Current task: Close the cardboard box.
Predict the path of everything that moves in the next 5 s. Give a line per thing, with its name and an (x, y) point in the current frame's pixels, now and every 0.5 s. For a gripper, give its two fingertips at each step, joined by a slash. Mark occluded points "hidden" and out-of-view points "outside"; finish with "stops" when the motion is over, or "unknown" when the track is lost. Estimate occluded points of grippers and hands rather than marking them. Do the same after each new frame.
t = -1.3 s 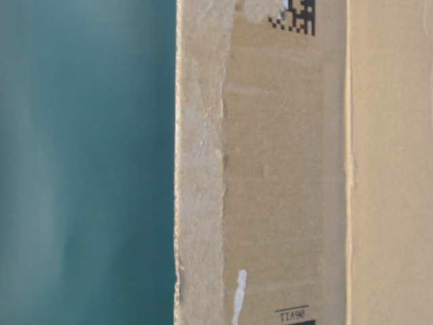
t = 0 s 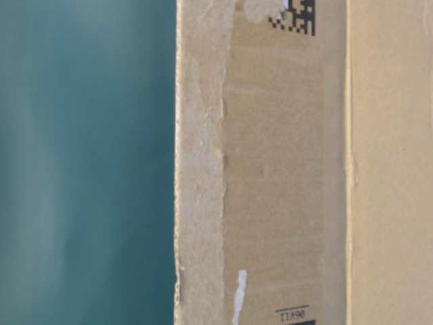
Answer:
left gripper: outside outside outside outside (252, 252)/(252, 252) (243, 194)/(243, 194) (243, 143)/(243, 143) (274, 134)/(274, 134) (276, 135)/(276, 135) stops
right gripper: outside outside outside (247, 108)/(247, 108) (279, 101)/(279, 101) (278, 101)/(278, 101) (277, 100)/(277, 100) (261, 102)/(261, 102) (198, 108)/(198, 108) outside outside

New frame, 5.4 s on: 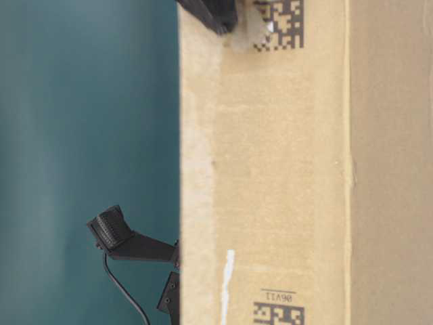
cardboard box: (307, 162) (327, 164) (336, 165) (330, 165) (329, 165) (328, 165) (320, 166) (322, 166) (343, 164) (351, 163) (351, 163)
left gripper: (277, 137)/(277, 137) (277, 137)/(275, 136) (246, 142)/(241, 139) (170, 152)/(165, 149) (198, 167)/(194, 164) (224, 182)/(222, 179) (209, 194)/(206, 191) (212, 214)/(209, 209) (261, 241)/(258, 235) (285, 250)/(282, 244) (280, 258)/(275, 252)
right gripper: (229, 30)/(222, 33) (282, 51)/(274, 54) (313, 64)/(304, 67) (313, 64)/(304, 68) (312, 65)/(303, 69) (311, 66)/(302, 70) (308, 69)/(299, 72) (304, 71)/(296, 75) (299, 70)/(291, 73) (285, 75)/(276, 80) (283, 79)/(275, 83)

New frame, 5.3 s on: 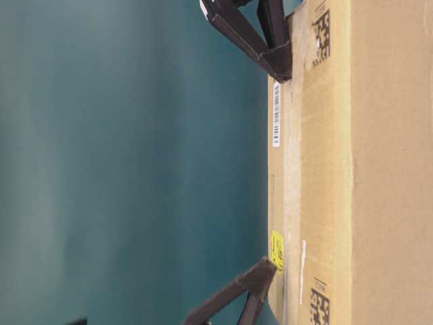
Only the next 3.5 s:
left gripper: (275, 267)/(267, 259) (274, 293)/(263, 285) (285, 299)/(274, 292) (295, 289)/(285, 284) (296, 287)/(286, 282) (296, 284)/(286, 280) stops

